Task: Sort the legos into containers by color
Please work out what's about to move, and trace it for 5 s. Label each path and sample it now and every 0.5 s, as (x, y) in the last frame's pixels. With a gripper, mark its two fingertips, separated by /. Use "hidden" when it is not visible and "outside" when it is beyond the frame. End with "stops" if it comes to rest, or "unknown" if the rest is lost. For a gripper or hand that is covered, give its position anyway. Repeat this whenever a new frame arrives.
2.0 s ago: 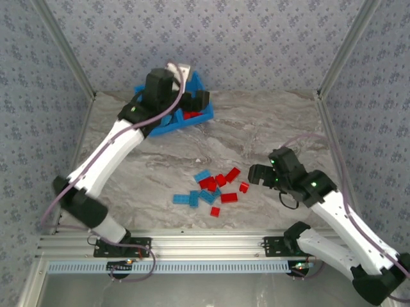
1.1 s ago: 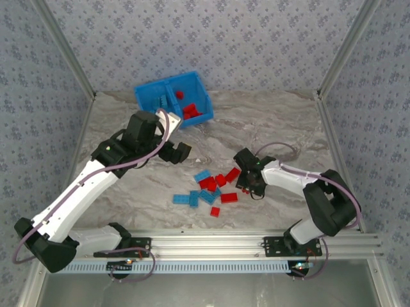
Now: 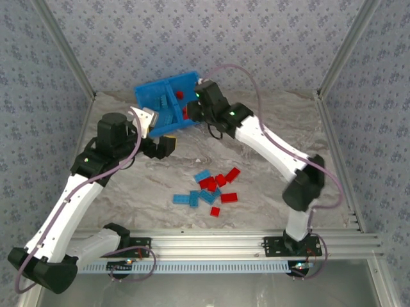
long red lego brick: (233, 175) (233, 175) (233, 175) (233, 175) (233, 175) (232, 176) (239, 177) (218, 146) (190, 108) (189, 98) (190, 107)
robot's left gripper: (153, 128)/(174, 138) (150, 128)/(171, 138) (150, 129)/(172, 139) (149, 129)/(171, 139) (151, 131)/(173, 142) (153, 132)/(174, 143) (154, 133)/(175, 144) (157, 135)/(177, 148) (140, 130)/(165, 140) stops
robot's right gripper: (192, 108)/(200, 108) (189, 104)/(195, 105) (185, 98)/(196, 101) (203, 110)/(222, 111) (227, 163)/(249, 171) (225, 172)/(241, 180) (238, 178)/(244, 182) (236, 152)/(243, 154) (185, 110)/(192, 110) (187, 98)/(193, 97) (183, 99)/(195, 100)

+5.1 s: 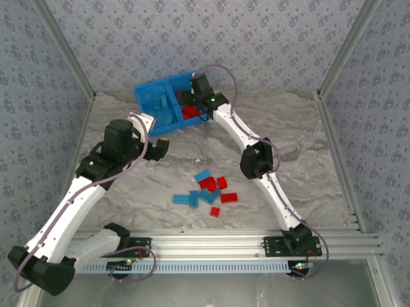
long blue lego brick: (181, 200) (181, 200) (181, 200) hidden hidden hidden (175, 208) (173, 210) (175, 197) hidden hidden
robot's left gripper: (140, 131)/(165, 140) (148, 134)/(171, 142) (180, 170)/(201, 178) (163, 197)/(183, 198) (171, 198)/(190, 198) (171, 200)/(189, 200) (170, 199)/(187, 200) (167, 204)/(181, 207) (173, 203)/(180, 205) (153, 121)/(160, 119) (152, 97)/(159, 96)
robot's right gripper: (182, 96)/(195, 97) (204, 107)/(225, 107) (237, 153)/(260, 155) (234, 153)/(257, 157) (234, 153)/(257, 157) (235, 152)/(258, 157) (235, 153)/(258, 158) (234, 153)/(257, 159) (234, 153)/(257, 159) (235, 153)/(257, 158) (237, 152)/(259, 158)

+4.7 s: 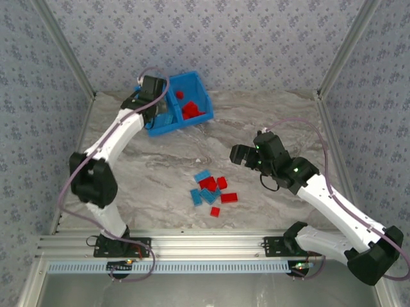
robot's left gripper: (151, 105)/(157, 103) (156, 95)/(163, 95) (156, 105)/(166, 103) (154, 101)/(166, 99) (134, 145)/(154, 144) (132, 148)/(154, 148) (129, 150)/(152, 151) stops
robot's right gripper: (235, 152)/(258, 158) (237, 152)/(260, 158) (237, 152)/(260, 159) (209, 171)/(228, 169) (197, 202)/(208, 199) (195, 204)/(204, 201) (186, 197)/(201, 193) (189, 190)/(196, 188) (188, 165)/(197, 163) (163, 123)/(170, 122) (154, 115)/(162, 114)

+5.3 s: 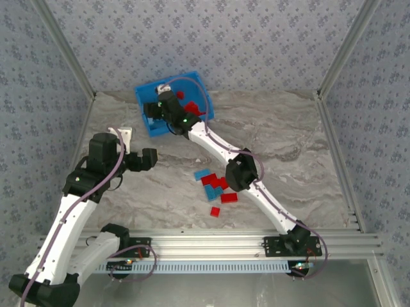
small red lego brick: (215, 184) (215, 184) (215, 184) hidden hidden hidden hidden (198, 104) stops
robot's left gripper: (130, 151)/(153, 152) (133, 151)/(156, 151) (186, 170)/(206, 176) (208, 174)/(222, 187) (213, 181)/(218, 186) (211, 127)/(217, 130) (192, 91)/(200, 93) (185, 93)/(197, 94) (192, 99)/(210, 104) (177, 138)/(198, 145) (179, 140)/(200, 146)
robot's right gripper: (147, 105)/(160, 103) (169, 96)/(191, 92) (245, 156)/(270, 156) (256, 158)/(281, 162) (258, 158)/(282, 163) (257, 158)/(281, 164) (259, 161)/(281, 168) (258, 164)/(278, 173) (237, 178)/(259, 178) (222, 185)/(236, 180) (220, 181)/(234, 177)

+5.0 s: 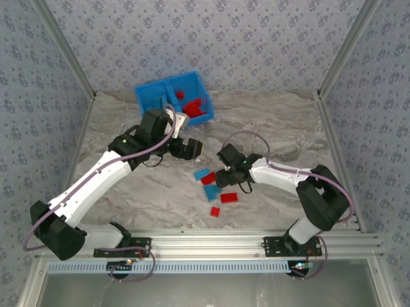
long red lego brick: (229, 198) (229, 198) (229, 198) (229, 198) (229, 198) (229, 198) (229, 198) (229, 198) (227, 189) (225, 174) (219, 147)
long blue lego brick: (210, 193) (191, 208) (180, 217) stops
small blue lego brick: (217, 189) (200, 198) (190, 204) stops
robot's left gripper: (179, 140)/(200, 147) (179, 141)/(199, 148) (169, 138)/(191, 145) (155, 148)/(178, 152) (150, 155)/(173, 159) (152, 156)/(176, 160) (158, 155)/(181, 159) stops
robot's right gripper: (220, 181)/(234, 177) (218, 183)/(228, 180) (219, 160)/(226, 158) (186, 101)/(192, 101) (185, 92)/(191, 92) (180, 76)/(195, 76) (208, 148)/(229, 132) (235, 202)/(236, 177) (228, 207)/(227, 189) (227, 199)/(226, 192) (219, 150)/(223, 144)

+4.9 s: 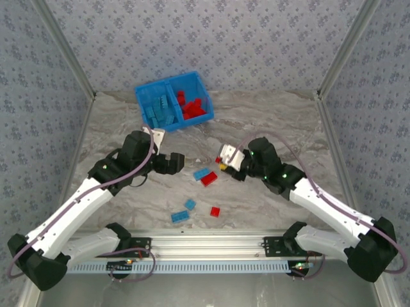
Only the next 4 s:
long red lego brick: (223, 162) (205, 103) (187, 101) (186, 109) stops
robot's left gripper: (159, 154)/(181, 158) (159, 152)/(181, 156) (156, 152)/(179, 157) (157, 153)/(179, 158) (172, 157)/(193, 161) (202, 173)/(216, 180) (204, 178)/(214, 185) (208, 182)/(214, 186) (213, 132)/(219, 135)
robot's right gripper: (221, 164)/(224, 157) (200, 105)/(205, 103) (185, 99)/(190, 99) (181, 88)/(192, 90) (196, 99)/(214, 93) (246, 162)/(269, 158) (254, 160)/(278, 159) stops

